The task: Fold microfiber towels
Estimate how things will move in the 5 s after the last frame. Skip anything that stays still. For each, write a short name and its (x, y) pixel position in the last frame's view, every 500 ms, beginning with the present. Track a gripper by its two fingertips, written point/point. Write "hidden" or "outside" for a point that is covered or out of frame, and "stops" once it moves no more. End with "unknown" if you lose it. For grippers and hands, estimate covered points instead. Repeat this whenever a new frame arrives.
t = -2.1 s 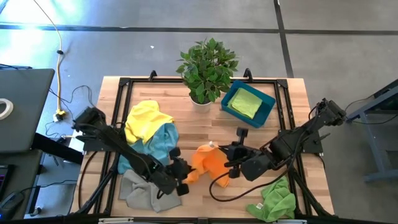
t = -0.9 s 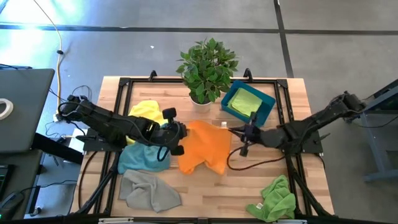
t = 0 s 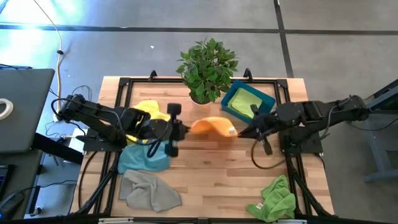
orange towel: (213, 126) (210, 148) (211, 138) (213, 118) (211, 123) (208, 145) (207, 158) (207, 155) (208, 151) stops
robot's left gripper: (193, 126)/(193, 126) (192, 126)/(192, 126) (191, 117)/(191, 117) (187, 93)/(187, 93) (194, 140)/(194, 140) (195, 176)/(195, 176) (191, 180)/(191, 180) (186, 154)/(186, 154) (186, 142)/(186, 142) (186, 139)/(186, 139) (181, 134)/(181, 138)
robot's right gripper: (237, 135)/(237, 135) (237, 135)/(237, 135) (235, 120)/(235, 120) (238, 96)/(238, 96) (239, 129)/(239, 129) (238, 166)/(238, 166) (233, 171)/(233, 171) (229, 145)/(229, 145) (229, 137)/(229, 137) (229, 134)/(229, 134) (234, 136)/(235, 131)

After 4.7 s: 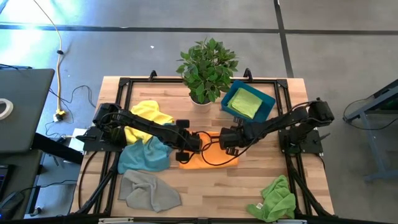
orange towel: (208, 150) (208, 150) (208, 150) (208, 152) (209, 154) (210, 154) (210, 154) (212, 154) (217, 152) (221, 150) (224, 149)
robot's left gripper: (187, 137)/(187, 139) (179, 144)/(178, 148) (186, 157)/(186, 161) (182, 160)/(182, 164) (186, 166)/(186, 170) (187, 165)/(187, 169) (188, 165)/(189, 169) (188, 165)/(189, 169) (185, 161)/(185, 165) (186, 163)/(187, 167) (180, 160)/(180, 165)
robot's right gripper: (229, 135)/(230, 133) (235, 140)/(236, 135) (232, 151)/(234, 147) (233, 152)/(236, 148) (234, 147)/(238, 142) (230, 147)/(235, 143) (228, 147)/(231, 145) (230, 145)/(230, 145) (235, 144)/(235, 144) (244, 139)/(244, 139) (243, 138)/(243, 138)

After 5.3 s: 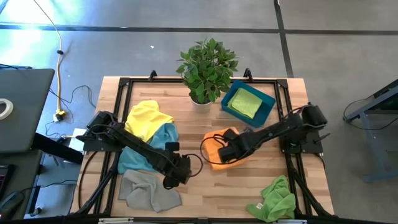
orange towel: (226, 149) (223, 149) (222, 149) (221, 148) (220, 148) (219, 146) (219, 146) (219, 146) (219, 146) (218, 147) (212, 153)
robot's left gripper: (177, 161)/(176, 165) (170, 161)/(169, 166) (169, 163)/(168, 167) stops
robot's right gripper: (233, 142)/(233, 142) (224, 145)/(224, 145) (218, 147)/(218, 146) (211, 151)/(214, 148) (222, 150)/(225, 147) (215, 165)/(217, 161) (220, 166)/(221, 162) (219, 167)/(221, 159) (219, 163)/(219, 160) (218, 158)/(218, 158) (211, 165)/(211, 165)

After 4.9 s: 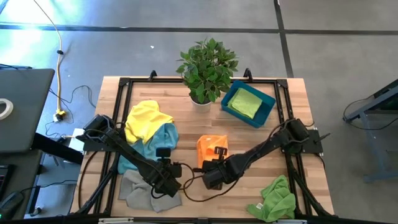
orange towel: (213, 152) (210, 154) (209, 155) (209, 155) (209, 155) (209, 155) (209, 155) (210, 154) (212, 153) (223, 143) (235, 120)
robot's left gripper: (168, 165)/(167, 169) (167, 166)/(167, 170) (168, 167)/(168, 171) (176, 175)/(176, 179) (175, 178)/(175, 183) (173, 181)/(173, 186) (173, 183)/(172, 187) (173, 182)/(173, 187) (171, 184)/(171, 189) (173, 182)/(173, 187) (176, 171)/(176, 176)
robot's right gripper: (211, 166)/(211, 166) (204, 169)/(205, 168) (208, 176)/(208, 169) (212, 184)/(211, 178) (208, 184)/(208, 178) (209, 178)/(210, 172) (209, 175)/(210, 170) (209, 170)/(209, 170) (209, 173)/(209, 173) (223, 147)/(223, 147) (241, 115)/(241, 115)

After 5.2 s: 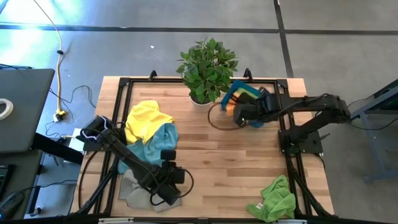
orange towel: (239, 109) (252, 108) (260, 107) (268, 104) (276, 98) (277, 100) (295, 97) (279, 110) (268, 108) (258, 102) (250, 100)
teal plastic bin: (248, 104) (248, 104) (248, 104) (248, 104) (248, 104) (248, 104) (248, 104) (248, 104) (247, 103) (244, 102) (239, 101)
folded lime towel: (245, 103) (245, 103) (245, 103) (245, 103) (245, 103) (245, 103) (245, 103) (245, 103) (244, 103) (241, 102) (236, 101)
robot's left gripper: (176, 167)/(176, 172) (168, 158)/(168, 163) stops
robot's right gripper: (244, 103)/(244, 103) (260, 91)/(260, 91) (263, 95)/(263, 95) (274, 94)/(274, 94) (281, 85)/(281, 85) (286, 87)/(286, 87) (294, 85)/(294, 85) (281, 104)/(281, 104) (257, 91)/(257, 91) (241, 93)/(241, 93) (233, 89)/(233, 89)

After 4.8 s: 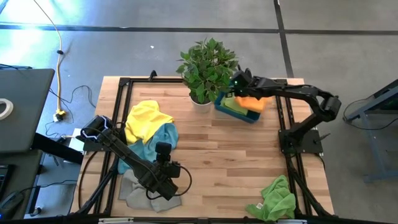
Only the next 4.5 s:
orange towel: (252, 100) (246, 100) (240, 101) (236, 101) stops
green towel with white tag: (274, 201) (274, 201) (274, 201) (274, 201) (274, 201) (274, 201) (274, 201) (273, 201) (248, 184) (229, 170)
robot's left gripper: (168, 157)/(167, 161) (168, 158)/(167, 162) (167, 158)/(167, 162) (167, 159)/(167, 163) (169, 158)/(169, 162) (170, 158)/(169, 162) (174, 158)/(174, 162) (175, 158)/(175, 162) stops
robot's right gripper: (235, 90)/(235, 90) (233, 90)/(233, 90) (225, 91)/(226, 91) (223, 88)/(228, 86) (237, 138)/(240, 134) (260, 178)/(262, 171) (280, 196)/(283, 189) (278, 199)/(281, 191) (247, 182)/(249, 175) (219, 155)/(222, 148)

